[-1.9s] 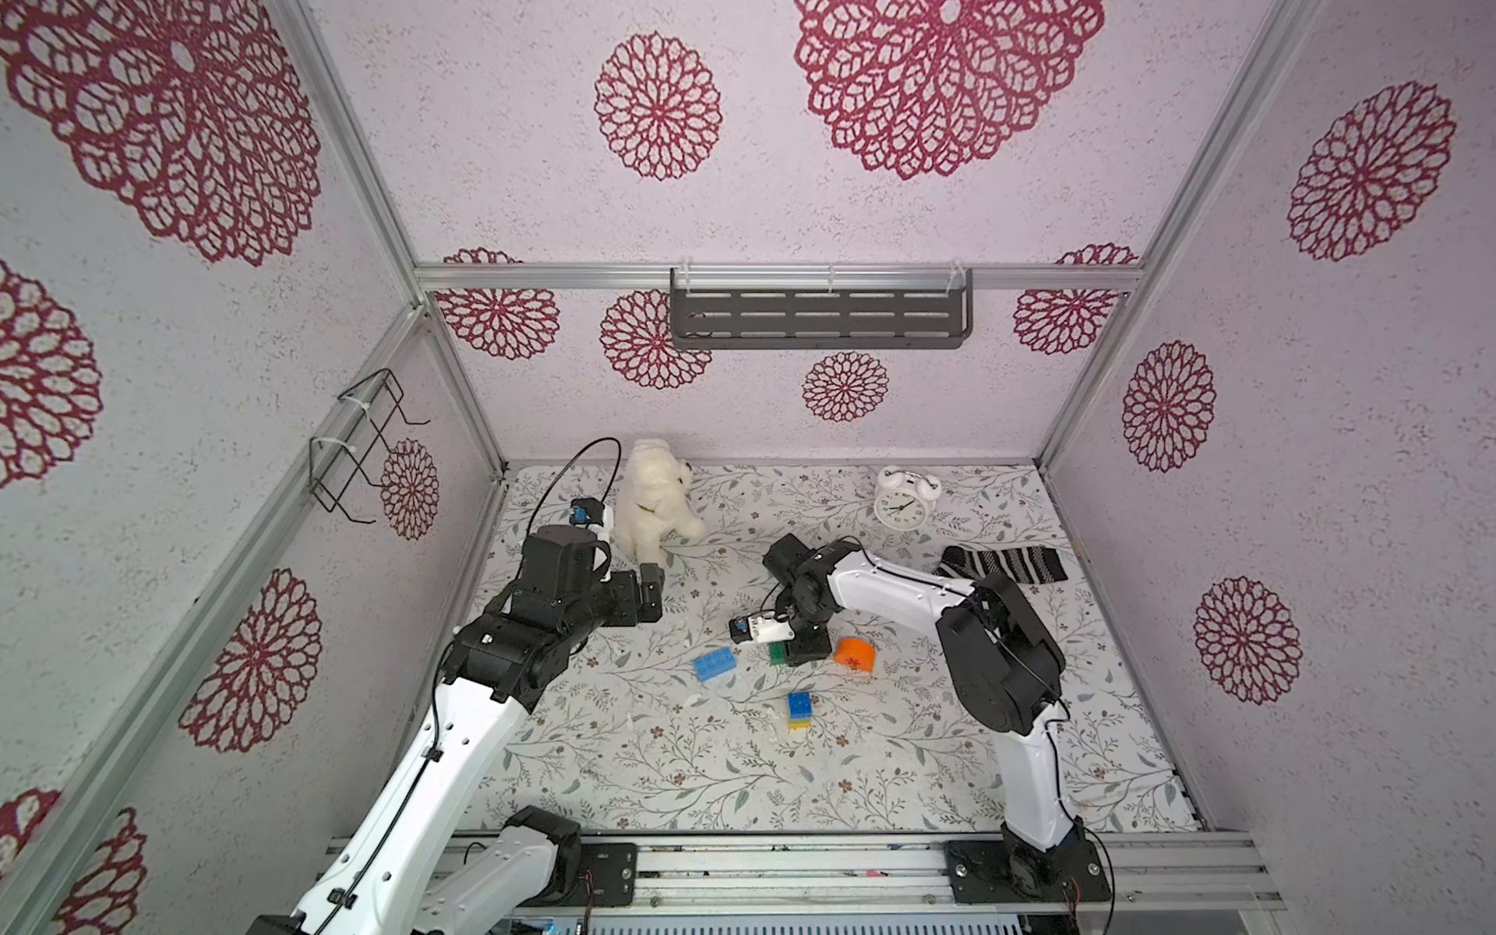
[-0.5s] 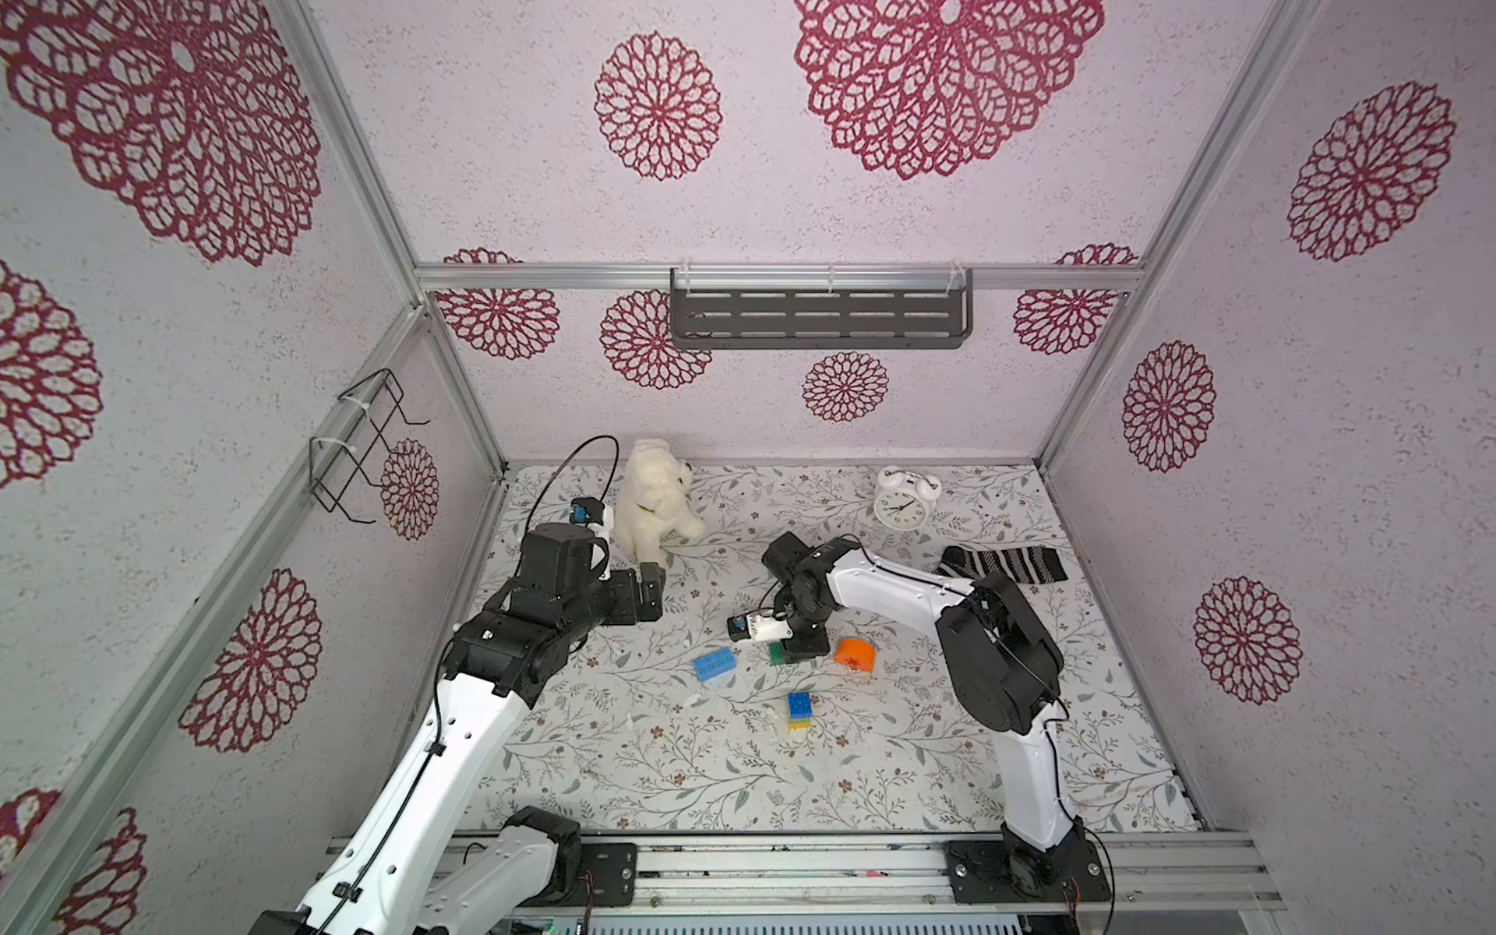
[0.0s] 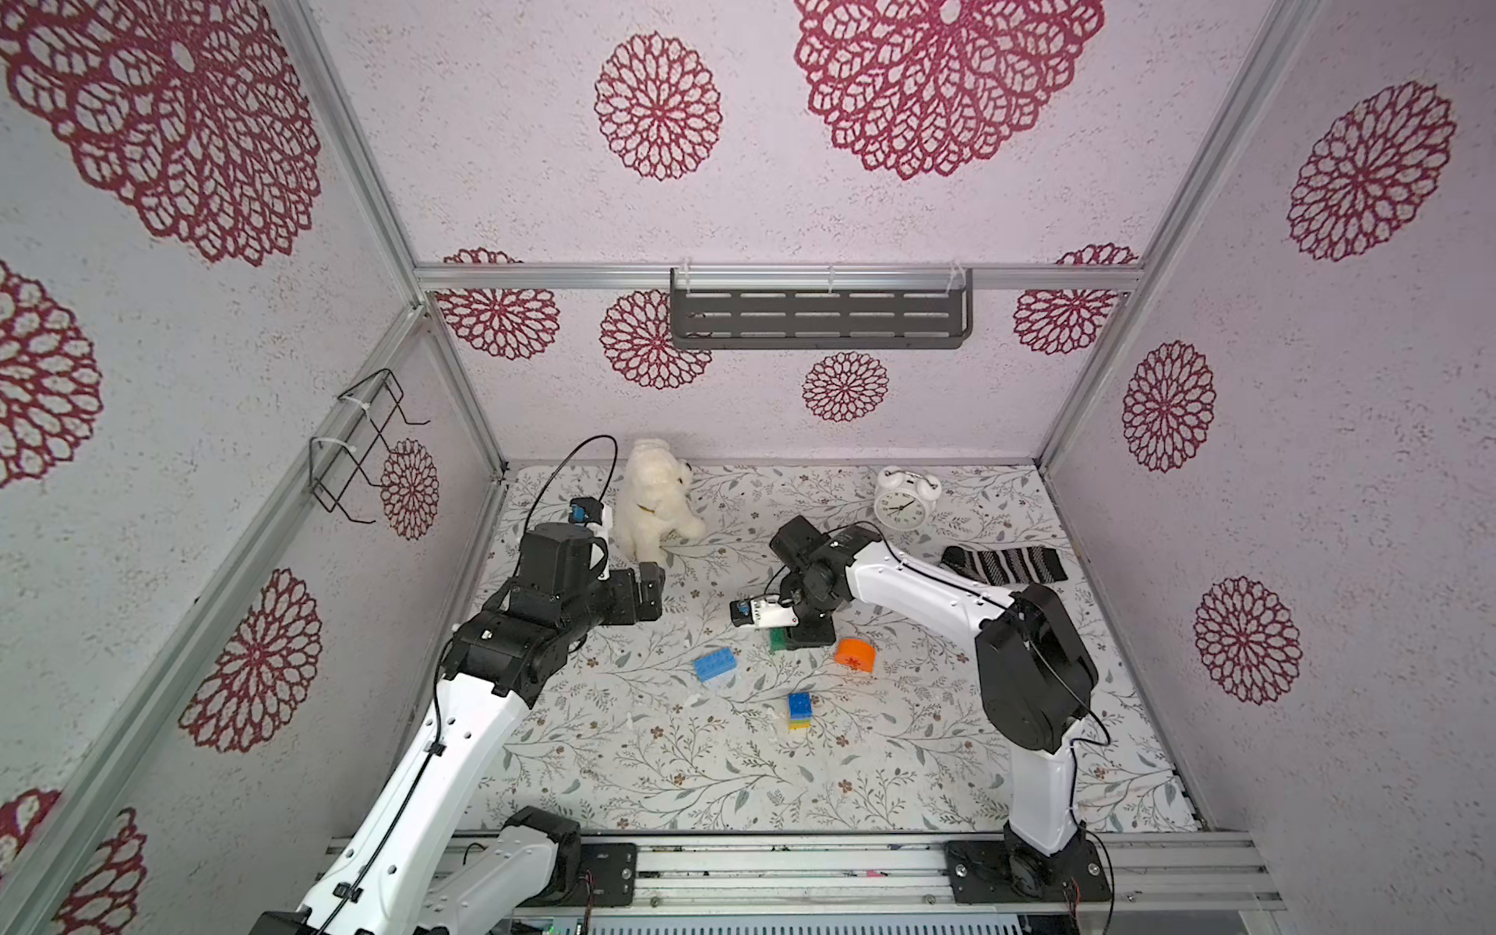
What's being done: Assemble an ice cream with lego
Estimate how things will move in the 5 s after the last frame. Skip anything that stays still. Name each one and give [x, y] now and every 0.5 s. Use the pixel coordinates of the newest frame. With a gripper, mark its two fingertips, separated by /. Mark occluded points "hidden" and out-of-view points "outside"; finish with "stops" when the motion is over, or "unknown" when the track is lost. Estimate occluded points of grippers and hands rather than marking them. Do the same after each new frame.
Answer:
green lego brick: [788, 638] [792, 647] [808, 683] [806, 695] stops
robot's right gripper: [791, 645]/[789, 627] [794, 653]/[791, 634] [816, 696]/[812, 676] [809, 702]/[804, 681] stops

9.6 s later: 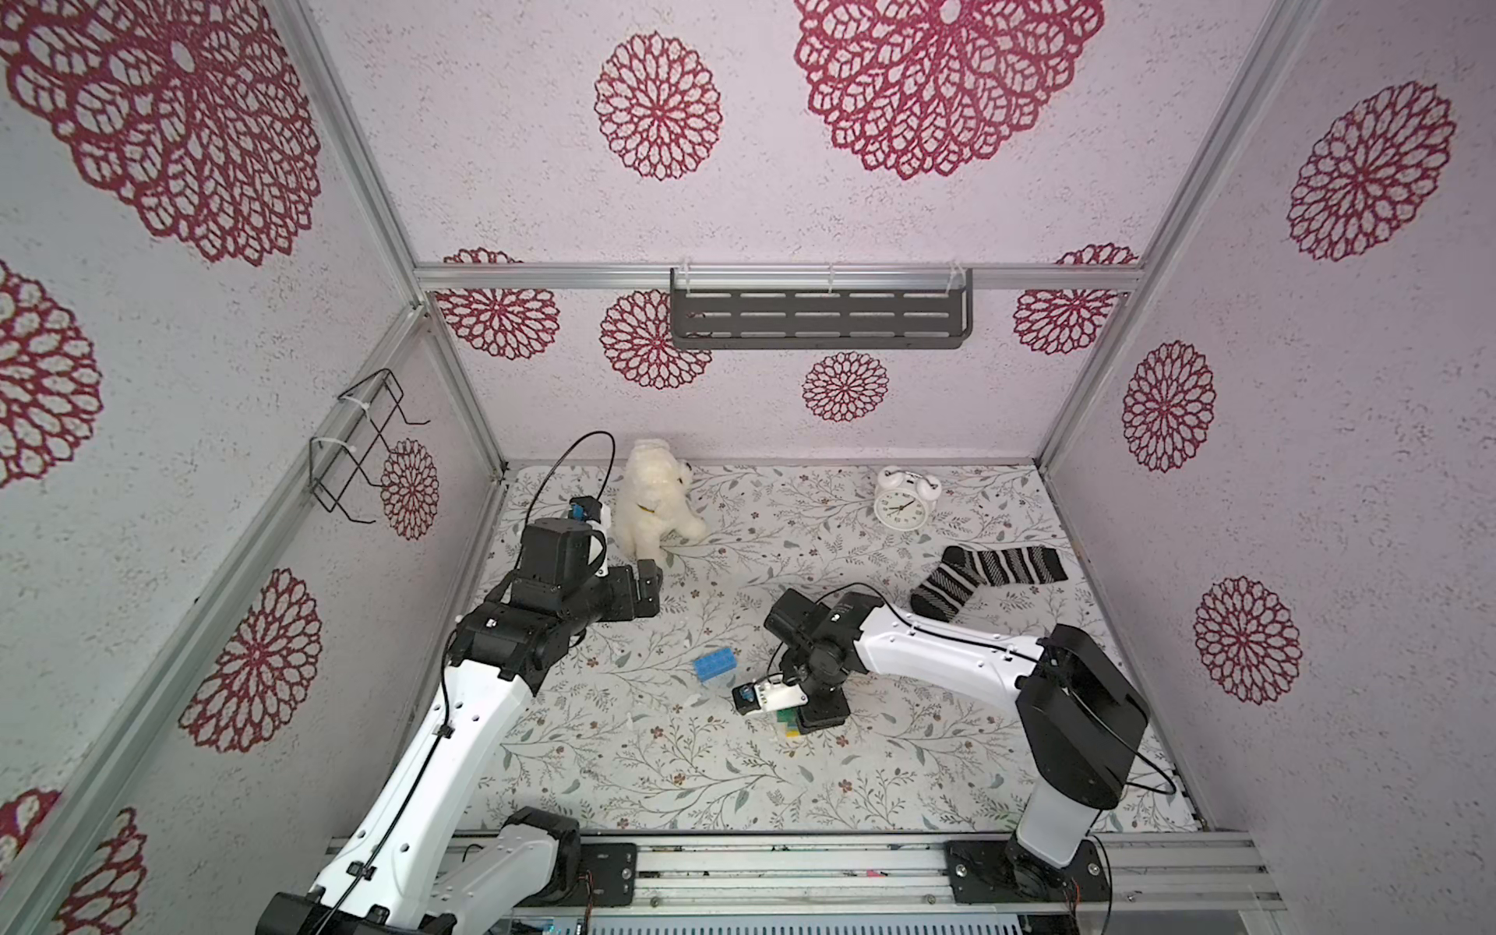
robot's left gripper: [597, 579]/[661, 575] [608, 582]/[670, 581] [664, 586]/[713, 614] [695, 632]/[724, 667] [701, 635]/[725, 670] [701, 646]/[722, 681] [705, 647]/[722, 676] [707, 655]/[720, 677] [709, 657]/[719, 674] [712, 657]/[721, 674] [730, 626]/[739, 647]
robot's right gripper: [805, 731]/[793, 694] [805, 718]/[792, 668] [825, 697]/[830, 641] [859, 638]/[889, 591] [860, 641]/[890, 596] [861, 644]/[892, 600] [862, 644]/[892, 600] [862, 644]/[892, 600] [862, 644]/[892, 600] [865, 643]/[895, 598] [893, 618]/[931, 582]

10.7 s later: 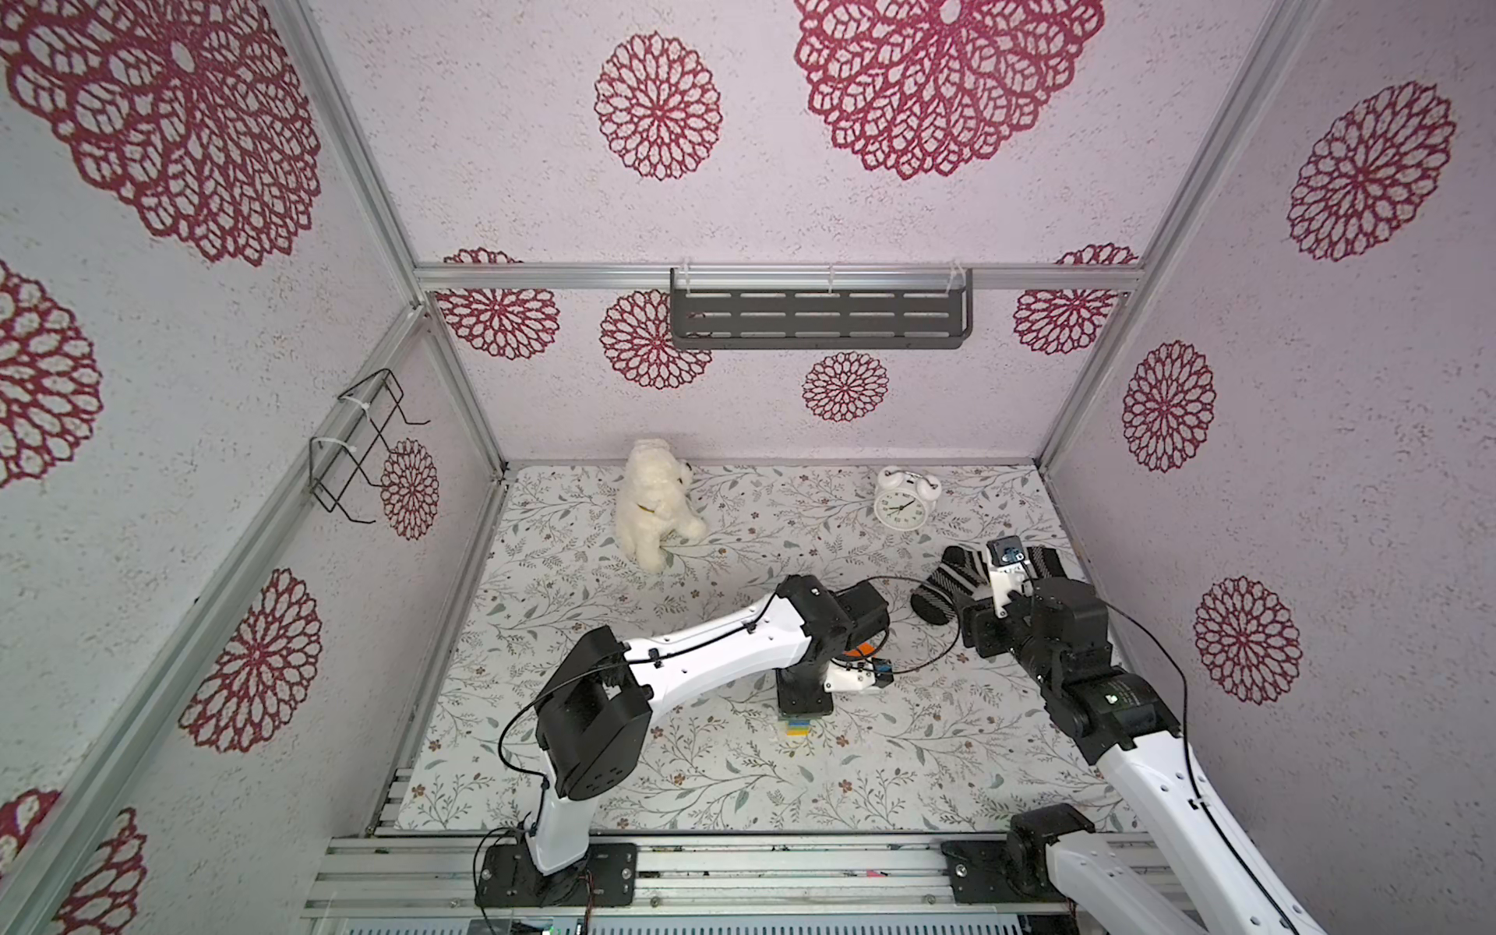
robot's left gripper: [798, 693]/[801, 716] [798, 693]/[801, 716] [798, 695]/[801, 717] [797, 696]/[800, 719] [798, 695]/[801, 718] [789, 701]/[792, 733] [793, 687]/[796, 720] [795, 675]/[798, 709] [733, 626]/[754, 666] [591, 568]/[664, 586] [585, 569]/[656, 577]
robot's right gripper: [957, 595]/[1007, 582] [957, 595]/[1007, 582] [957, 595]/[1007, 582] [957, 595]/[1007, 582] [957, 595]/[1008, 582] [957, 595]/[1007, 582] [956, 595]/[1007, 581] [954, 594]/[1005, 580] [902, 623]/[941, 596] [858, 665]/[871, 621] [854, 679]/[861, 637]

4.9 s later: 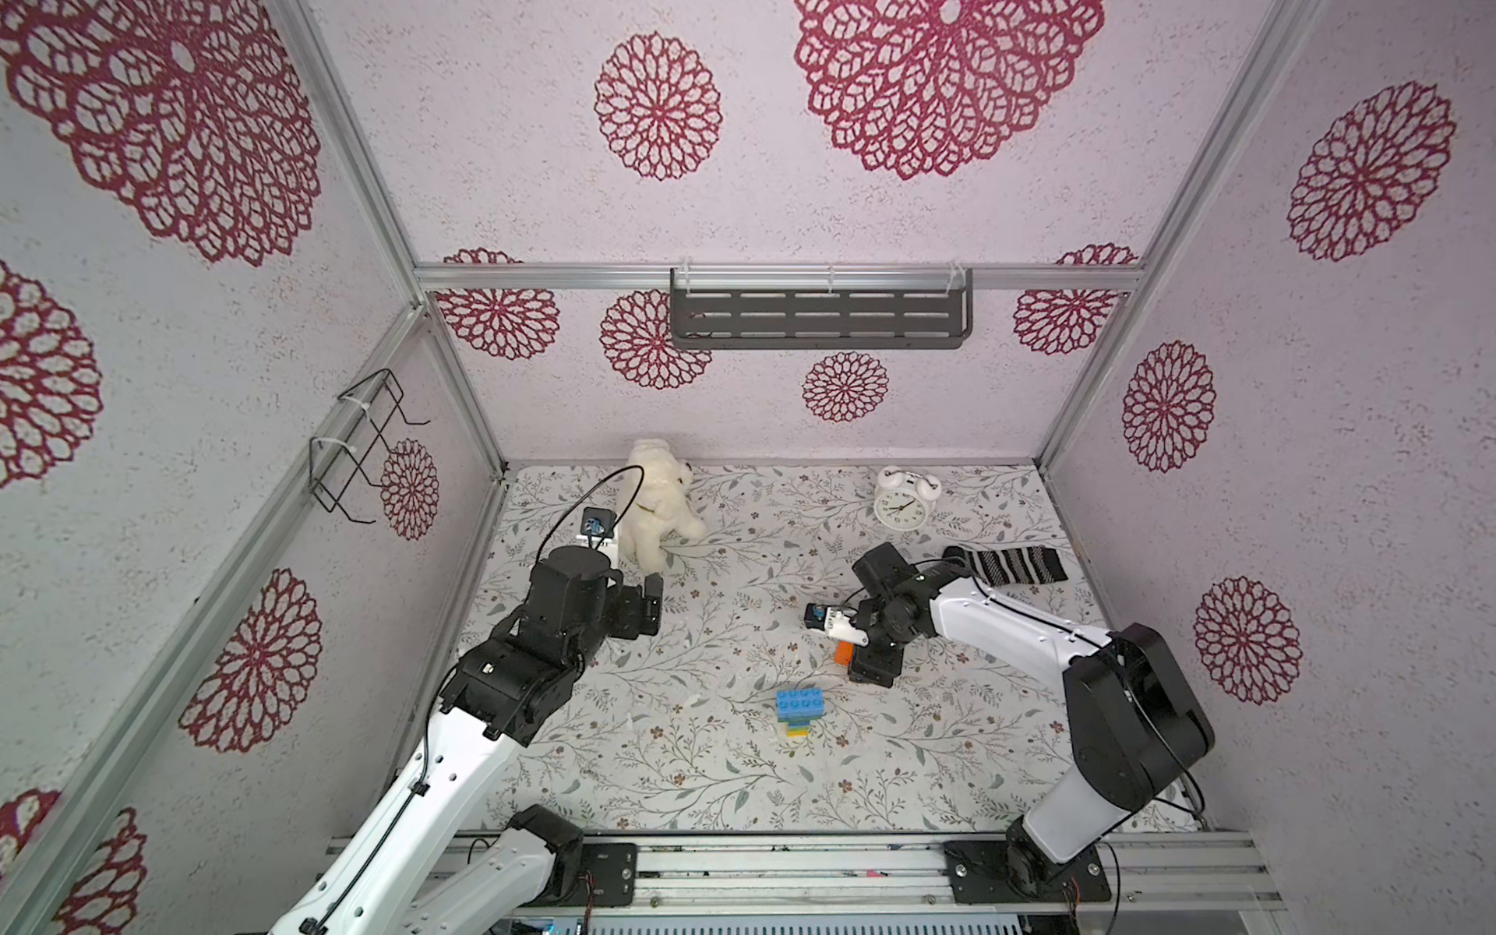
orange lego piece: [856, 654] [856, 654] [855, 654] [853, 654] [849, 649] [843, 644] [824, 655] [808, 670] [800, 682] stops
robot's right gripper: [854, 679]/[861, 636] [851, 669]/[858, 629] [853, 670]/[860, 640] [852, 662]/[857, 642] [852, 661]/[856, 644] [843, 649]/[847, 630] [829, 670]/[827, 650] [815, 681]/[811, 660] [807, 693]/[801, 672] stops

